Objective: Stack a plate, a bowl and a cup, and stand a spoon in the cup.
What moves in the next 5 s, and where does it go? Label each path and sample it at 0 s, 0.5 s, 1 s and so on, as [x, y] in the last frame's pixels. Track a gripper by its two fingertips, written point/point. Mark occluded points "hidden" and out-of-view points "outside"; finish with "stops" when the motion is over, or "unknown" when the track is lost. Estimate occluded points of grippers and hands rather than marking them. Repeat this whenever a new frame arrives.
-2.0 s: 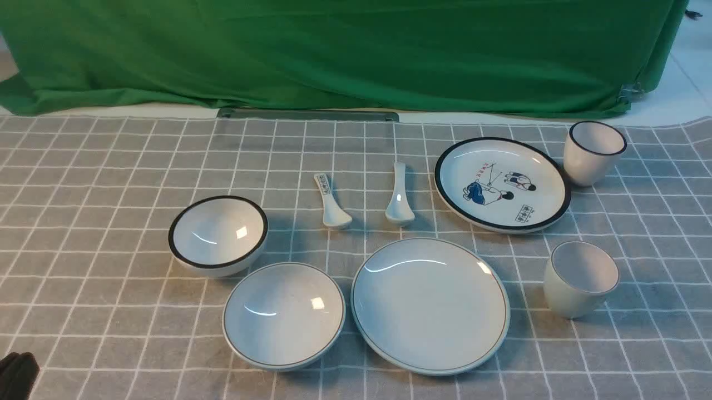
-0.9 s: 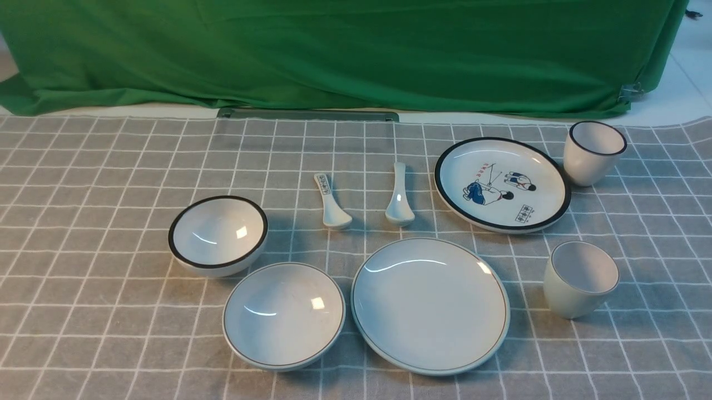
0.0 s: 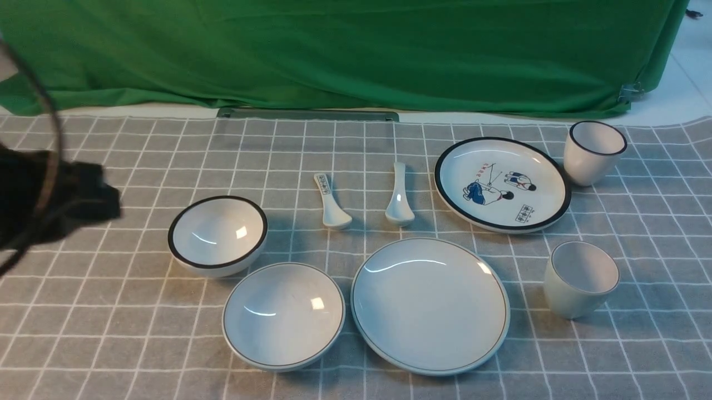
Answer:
white bowl with thin rim line: [284, 316] [284, 316] [284, 316] [314, 290] [360, 273] [406, 287] [433, 296] stops
plain white cup: [581, 279] [581, 279] [581, 279] [581, 279] [581, 279] [581, 279] [581, 279] [581, 279] [581, 279] [581, 279] [539, 259]
robot's left gripper: [62, 167]/[65, 167] [222, 284]/[222, 284] [209, 289]/[250, 294] [230, 304]/[232, 305] [344, 228]/[347, 228] [392, 255]/[394, 255] [375, 259]/[382, 261] [366, 198]/[381, 202] [316, 85]/[316, 85] [273, 201]/[273, 201] [271, 213]/[272, 213]
robot's right gripper: outside outside [666, 321]/[668, 319] [669, 314]/[672, 312] [672, 305]/[676, 303] [672, 304]/[676, 301] [681, 293]/[685, 291] outside [652, 272]/[654, 271] [608, 258]/[641, 256] [596, 267]/[604, 267]

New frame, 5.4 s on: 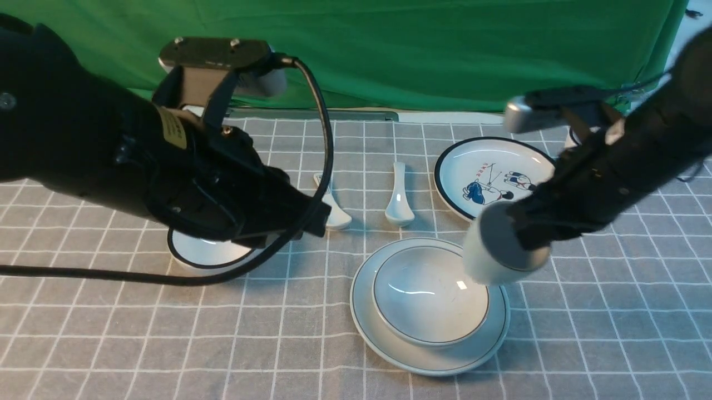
plain white cup: [505, 243] [438, 278] [435, 282] stops
plain white spoon: [399, 196] [399, 196] [399, 196] [399, 196] [399, 196] [399, 196] [399, 196] [390, 192] [379, 143] [388, 128] [422, 168]
robot's left gripper: [284, 190]/[284, 190] [289, 190]/[290, 191] [287, 195]/[287, 196] [290, 186]/[290, 186] [347, 106]/[348, 106] [381, 128]/[409, 131] [381, 152]/[414, 156] [387, 163]/[403, 166] [379, 88]/[381, 88] [422, 76]/[425, 77] [448, 121]/[451, 123]
robot's right gripper: [517, 220]/[523, 218] [445, 253]/[452, 250] [439, 258]/[447, 255] [441, 254]/[468, 242] [609, 127]/[612, 125] outside outside outside outside outside outside

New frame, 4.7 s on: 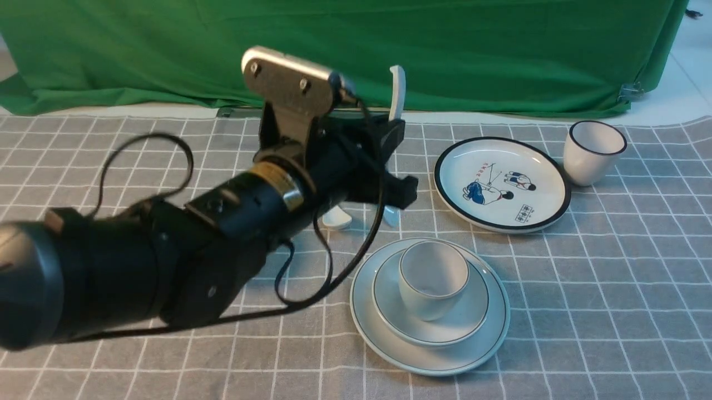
plain white spoon: [394, 147] [441, 182] [445, 218] [442, 230] [439, 243] stops
robot's left gripper: [407, 106]/[410, 107] [472, 165]/[474, 168] [474, 190]/[476, 193] [465, 206]/[469, 210] [449, 201]/[464, 218] [327, 162]/[330, 164] [192, 238]/[193, 239] [174, 262]/[175, 262] [168, 259]/[169, 260] [30, 314]/[31, 315] [4, 344]/[6, 344]
robot's right gripper: outside outside outside outside [711, 166]/outside outside outside outside stops

